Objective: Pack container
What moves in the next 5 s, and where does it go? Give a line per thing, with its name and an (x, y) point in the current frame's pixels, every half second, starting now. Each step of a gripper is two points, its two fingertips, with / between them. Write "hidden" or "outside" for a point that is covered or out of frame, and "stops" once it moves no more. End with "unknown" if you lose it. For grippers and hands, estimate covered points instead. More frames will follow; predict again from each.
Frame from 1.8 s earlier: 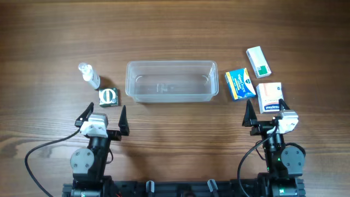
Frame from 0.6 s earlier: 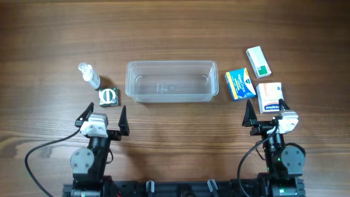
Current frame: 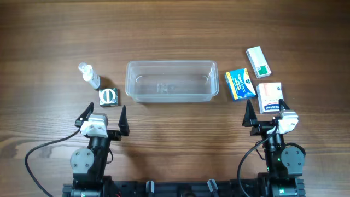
left gripper: (92, 103)/(124, 106) (84, 101)/(118, 102) (76, 99)/(112, 98) (83, 88)/(111, 87) (98, 71)/(114, 71) (92, 69)/(107, 68) (85, 67)/(100, 66) (83, 67)/(97, 66) (84, 67)/(97, 67) (84, 68)/(97, 68) (83, 69)/(94, 68)

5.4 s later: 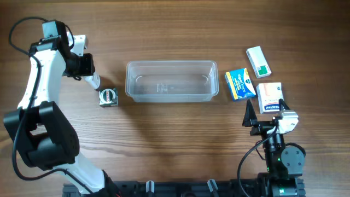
small white bottle: (90, 76) (91, 68) (92, 54) (127, 59) (134, 63) (135, 68) (136, 72) (136, 75) (134, 79) stops
left gripper: (83, 70)/(91, 69) (83, 61)/(92, 61) (84, 47)/(93, 47) (120, 53)/(129, 53) (129, 56)/(137, 56) (131, 62)/(140, 62) (132, 67)/(140, 68) (132, 69)/(142, 70) (124, 74)/(136, 74) (107, 79)/(118, 75) (91, 83)/(100, 76)

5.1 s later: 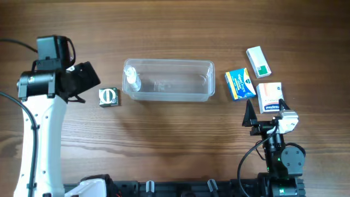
left gripper: (87, 84)/(97, 76) (99, 93)/(112, 88) (100, 94)/(116, 92) (100, 94)/(116, 94) (99, 96)/(115, 95) (98, 97)/(114, 96) (97, 84)/(113, 82) (126, 76)/(143, 76) (152, 79)/(168, 80) (144, 80)/(160, 80) (143, 83)/(159, 83)

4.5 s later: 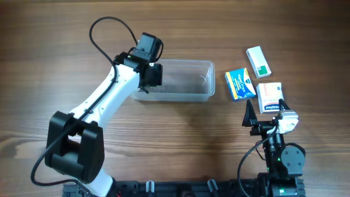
left gripper: (144, 80)/(160, 80) (143, 83)/(159, 83) (142, 85)/(160, 85) (159, 86)/(174, 87) (163, 89)/(175, 91) (161, 90)/(172, 93) (158, 91)/(168, 95) (158, 77)/(168, 81) (124, 70)/(135, 68) (93, 77)/(104, 70) (98, 84)/(110, 78)

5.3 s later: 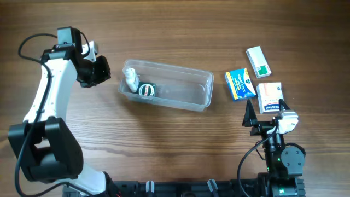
left gripper: (98, 82)/(109, 76) (100, 85)/(111, 79) (99, 87)/(110, 81) (90, 83)/(100, 79) stops
right gripper: (249, 100)/(281, 99) (249, 100)/(281, 99) (249, 100)/(281, 99) (245, 99)/(276, 98) (228, 99)/(254, 98) (205, 111)/(218, 108) (194, 112)/(201, 109) (202, 102)/(210, 100) (256, 83)/(266, 84) (251, 75)/(271, 75) (233, 75)/(256, 73)

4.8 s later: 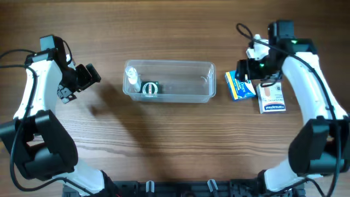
blue and yellow box: (240, 84) (240, 84) (241, 83) (242, 81) (242, 80) (216, 76) (195, 74) (195, 78) (196, 83) (196, 85) (196, 86)
right gripper: (237, 73)/(260, 72) (227, 79)/(252, 76) (229, 79)/(252, 76) (230, 79)/(253, 76) (231, 79)/(253, 77) (205, 75)/(227, 74) (184, 73)/(206, 73) (184, 75)/(206, 75) (183, 76)/(207, 76) (180, 77)/(203, 77) (171, 77)/(193, 77)

